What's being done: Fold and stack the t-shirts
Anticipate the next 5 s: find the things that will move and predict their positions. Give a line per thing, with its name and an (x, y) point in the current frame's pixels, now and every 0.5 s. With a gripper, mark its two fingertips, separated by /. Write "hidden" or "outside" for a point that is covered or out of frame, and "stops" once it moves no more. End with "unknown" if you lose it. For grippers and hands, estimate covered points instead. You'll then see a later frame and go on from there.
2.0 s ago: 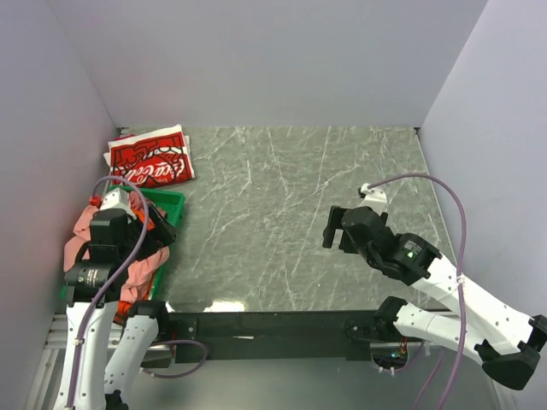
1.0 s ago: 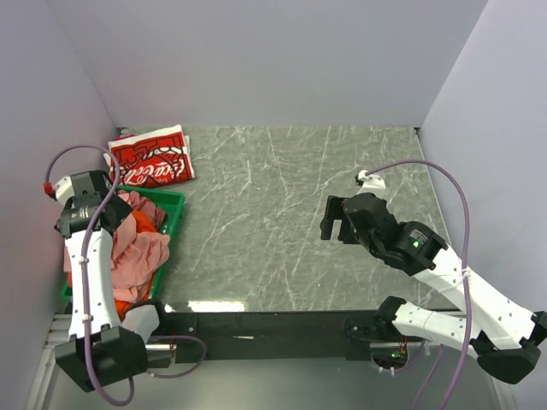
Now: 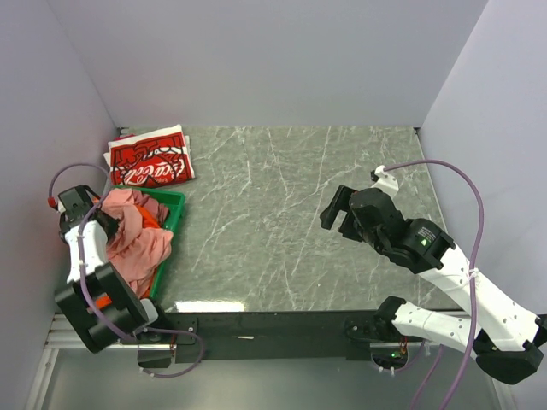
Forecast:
salmon pink t-shirt: (124, 244) (127, 238) (170, 207) (279, 166) (291, 215) (291, 215) (291, 215) (290, 214) (290, 211) (289, 208) (282, 211)
robot's left gripper: (113, 231)/(113, 230) (105, 191)/(106, 191) (180, 153)/(180, 153) (265, 123)/(266, 123) (188, 218)/(207, 207) (229, 201)/(248, 195) (258, 191)/(275, 186) (262, 198)/(277, 194) (264, 205)/(269, 204) (259, 185)/(259, 185) (230, 166)/(233, 164)
robot's right gripper: (323, 214)/(351, 223) (325, 213)/(354, 221) (328, 212)/(358, 218) (343, 200)/(375, 209) (332, 230)/(360, 241) (331, 228)/(354, 243) (337, 224)/(358, 240) (337, 215)/(354, 227) (341, 221)/(345, 223) (349, 189)/(349, 189) (341, 170)/(341, 170)

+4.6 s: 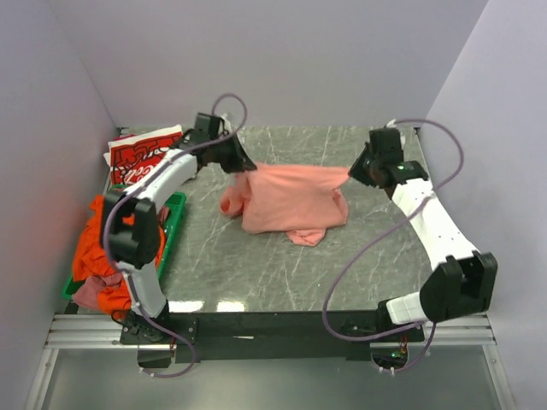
salmon pink t-shirt: (289, 200) (280, 214) (274, 226) (277, 228) (277, 228) (277, 228) (277, 228) (277, 227) (265, 222) stops
robot's left gripper: (255, 168)/(255, 168) (215, 187)/(226, 183) (225, 206)/(243, 201) (287, 221)/(304, 223) (307, 235)/(322, 239) (307, 237)/(318, 242) (309, 236)/(316, 239) (311, 236)/(311, 236) (277, 209)/(277, 209) (260, 227)/(262, 228) (257, 227)/(257, 227)
robot's right gripper: (352, 173)/(352, 173) (321, 195)/(321, 195) (303, 268)/(303, 268) (304, 280)/(322, 283) (330, 251)/(348, 263) (333, 243)/(348, 256) (332, 242)/(347, 255) (332, 242)/(347, 254) (334, 234)/(349, 246) (316, 207)/(331, 216) (313, 208)/(328, 217)

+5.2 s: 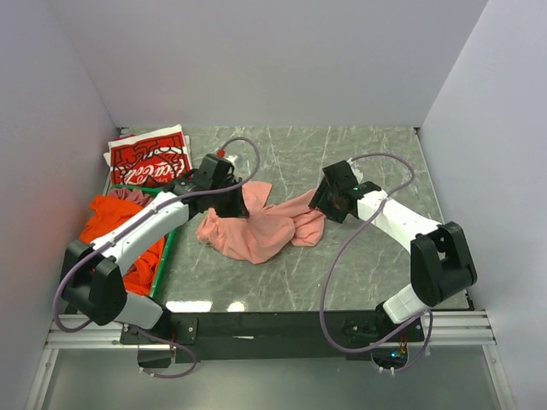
salmon pink t-shirt: (261, 222) (259, 217) (265, 177) (281, 183) (282, 202) (280, 208) (280, 208) (280, 208) (280, 208) (281, 207) (288, 205)
robot's left gripper: (248, 215)/(248, 215) (206, 196)/(206, 196) (162, 163)/(162, 163) (152, 130)/(152, 130) (172, 201)/(172, 201) (174, 200)/(174, 200) (175, 199)/(175, 199) (175, 201)/(175, 201) (175, 202)/(175, 202) (175, 202)/(175, 202) (177, 188)/(177, 188)
robot's right gripper: (312, 207)/(328, 216) (306, 199)/(319, 206) (330, 171)/(330, 171) (359, 154)/(359, 154) (342, 237)/(357, 250) (347, 222)/(360, 232) (344, 227)/(355, 233) (346, 242)/(353, 246) (348, 240)/(353, 243) (350, 243)/(350, 243) (355, 204)/(355, 204)

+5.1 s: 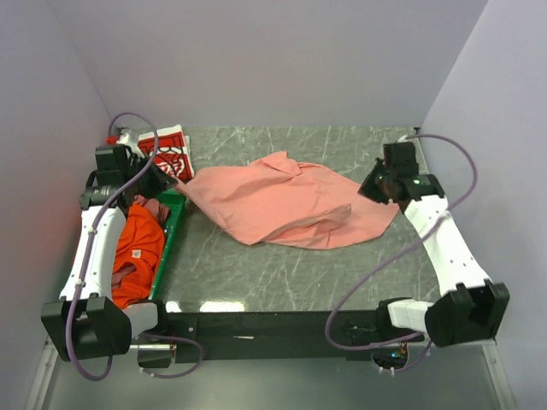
salmon pink t-shirt: (289, 204) (296, 202) (286, 203) (283, 203) (283, 204) (285, 204) (285, 204) (285, 204) (291, 201) (301, 167) (306, 133)
robot's left gripper: (176, 181)/(176, 181) (174, 152)/(174, 152) (181, 178)/(181, 178) (183, 188)/(183, 188) (183, 192)/(183, 192) (184, 193)/(184, 193) (184, 196)/(184, 196) (185, 197)/(185, 197) (180, 187)/(180, 187) (180, 109)/(180, 109) (193, 60)/(193, 60)
robot's right gripper: (361, 191)/(361, 191) (370, 182)/(370, 182) (345, 210)/(348, 212) (330, 216)/(333, 218) (331, 226)/(335, 228) (332, 204)/(339, 207) (335, 214)/(343, 216) (339, 216)/(339, 216) (354, 183)/(354, 183) (396, 106)/(396, 106) (434, 65)/(434, 65)

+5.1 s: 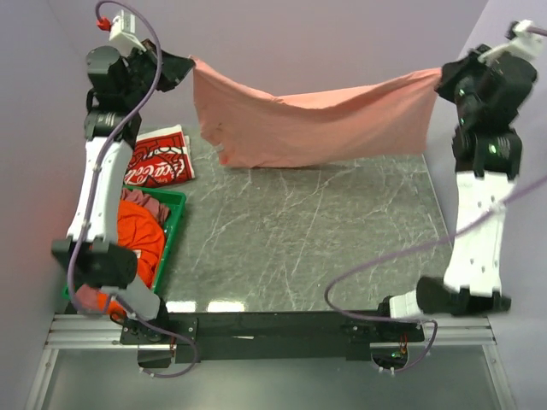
salmon pink t-shirt: (308, 124) (311, 168) (308, 216) (307, 191) (298, 171) (295, 214) (295, 235) (295, 243) (296, 239) (299, 232) (301, 218)
robot's left gripper: (192, 60)/(192, 60) (131, 70)/(131, 70) (191, 64)/(191, 64) (194, 68)/(194, 68) (113, 68)/(113, 68) (140, 33)/(140, 33) (241, 122)/(253, 118) (236, 146)/(253, 140) (236, 195)/(254, 187) (241, 194)/(258, 185) (249, 170)/(265, 162)
robot's right gripper: (448, 64)/(448, 64) (537, 100)/(537, 100) (479, 100)/(479, 100) (480, 105)/(480, 105) outside (538, 120)/(538, 120) (435, 162)/(446, 169) (412, 174)/(430, 187) (376, 216)/(392, 229) (374, 212)/(387, 221) (377, 194)/(386, 200)

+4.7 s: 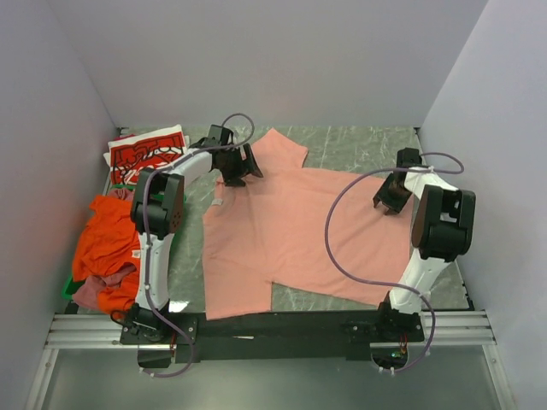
salmon pink t-shirt: (300, 227) (302, 214) (303, 207) (303, 207) (303, 205) (306, 196) (307, 191) stops
robot's left gripper: (244, 186)/(261, 177) (251, 167)/(266, 158) (252, 163)/(267, 156) (243, 176)/(260, 169) (239, 196)/(257, 188) (243, 178)/(260, 171) (244, 165)/(262, 159) (203, 186)/(224, 182) (202, 238)/(215, 236) (206, 244)/(216, 242) (210, 247)/(216, 246)
robot's right gripper: (376, 207)/(386, 213) (377, 188)/(386, 194) (375, 175)/(389, 183) (362, 202)/(376, 210) (359, 212)/(372, 221) (361, 197)/(373, 206) (360, 184)/(372, 193) (355, 179)/(369, 187) (339, 210)/(353, 219) (343, 219)/(356, 227) (343, 223)/(357, 231)

